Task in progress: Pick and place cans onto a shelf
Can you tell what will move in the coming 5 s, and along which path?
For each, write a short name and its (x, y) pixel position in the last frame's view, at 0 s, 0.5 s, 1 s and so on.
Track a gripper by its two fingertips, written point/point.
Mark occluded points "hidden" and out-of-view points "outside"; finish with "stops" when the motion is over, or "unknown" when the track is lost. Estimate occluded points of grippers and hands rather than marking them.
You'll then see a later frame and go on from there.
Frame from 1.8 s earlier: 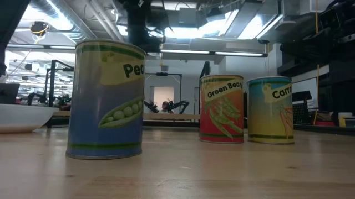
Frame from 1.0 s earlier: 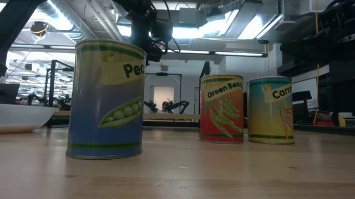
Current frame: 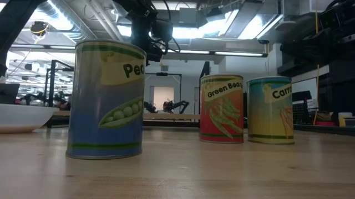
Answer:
robot's left gripper: (137, 83)/(137, 83) (137, 87)/(137, 87) (137, 86)/(138, 87) (136, 86)/(138, 87) (146, 70)/(148, 70) (169, 19)/(171, 18) (151, 6)/(151, 5) (111, 19)/(112, 17) (114, 3)/outside stops
robot's right gripper: (283, 52)/(281, 52) (283, 51)/(281, 52) (283, 51)/(281, 52) (283, 51)/(281, 52) (283, 51)/(281, 52) (283, 51)/(281, 52) (283, 51)/(281, 52) (286, 21)/(284, 22) outside/(285, 7) outside/(258, 4) (235, 1)/(227, 11)

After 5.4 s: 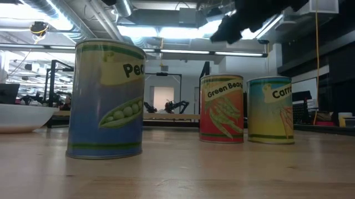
red green beans can: (222, 109) (222, 109) (219, 108) (218, 108) (213, 104) (188, 86) (164, 68) (160, 76) (161, 90) (161, 98) (161, 98)
robot's left gripper: (114, 3)/outside (115, 3)/outside (115, 2)/outside (113, 1)/outside (113, 1)/outside (114, 0)/outside (115, 0)/outside (116, 0)/outside outside stops
robot's right gripper: (218, 36)/(210, 44) (213, 70)/(205, 75) (212, 89)/(205, 92) (209, 91)/(207, 92) (199, 79)/(199, 79) (173, 33)/(173, 33) (164, 42)/(164, 42) (163, 82)/(163, 82) (163, 86)/(163, 86) stops

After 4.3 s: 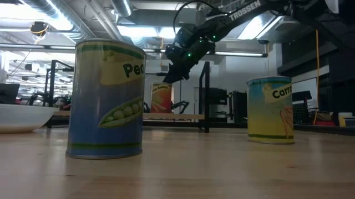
yellow and blue carrots can: (270, 111) (270, 111) (270, 111) (270, 111) (270, 111) (270, 111) (270, 111) (270, 111) (270, 111) (251, 82) (226, 47)
robot's right gripper: (163, 86)/(163, 86) (163, 86)/(163, 86) (163, 85)/(163, 85) (166, 63)/(166, 63) (194, 21)/(194, 22) outside (281, 11)/(278, 14) (271, 33)/(263, 42) (258, 75)/(252, 82) (259, 92)/(254, 96) (258, 87)/(258, 87)

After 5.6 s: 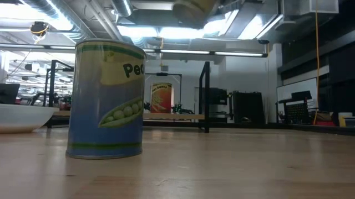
yellow and blue carrots can: (197, 4) (191, 38) (186, 69) (184, 88) (184, 95) (184, 97) stops
robot's left gripper: outside outside outside outside outside outside outside outside outside outside (108, 1)/outside
robot's right gripper: outside (196, 11)/(196, 11) (193, 63)/(193, 63) (188, 79)/(188, 79) (188, 82)/(188, 82) (187, 89)/(187, 89) (186, 89)/(186, 89) (185, 89)/(186, 89) (187, 78)/(188, 79) (216, 19)/(216, 21) (245, 31)/(244, 34)

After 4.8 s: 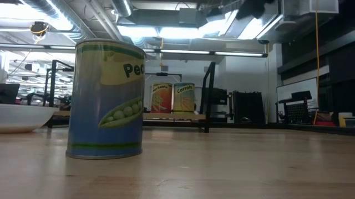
blue peas can: (107, 99) (107, 99) (107, 99) (107, 99) (114, 91) (120, 83) (124, 82) (125, 84) (127, 86) (128, 88) (130, 91)
robot's left gripper: outside (110, 23)/(116, 16) (116, 39)/(121, 34) (102, 61)/(106, 57) (94, 73)/(97, 70) (103, 69)/(103, 69) (135, 33)/(135, 33) (141, 48)/(141, 48) (132, 71)/(132, 71) (132, 77)/(132, 77) (134, 77)/(134, 77)
robot's right gripper: (238, 19)/(237, 21) (245, 55)/(243, 57) (246, 65)/(244, 67) stops

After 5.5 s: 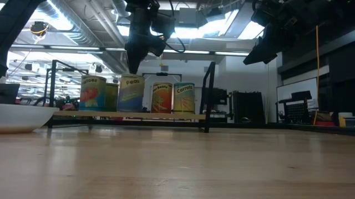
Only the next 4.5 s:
robot's left gripper: (134, 78)/(134, 77) (134, 78)/(134, 77) (134, 77)/(135, 76) (136, 81)/(136, 81) (131, 81)/(131, 81) (130, 71)/(130, 71) (113, 19)/(115, 14) outside outside outside

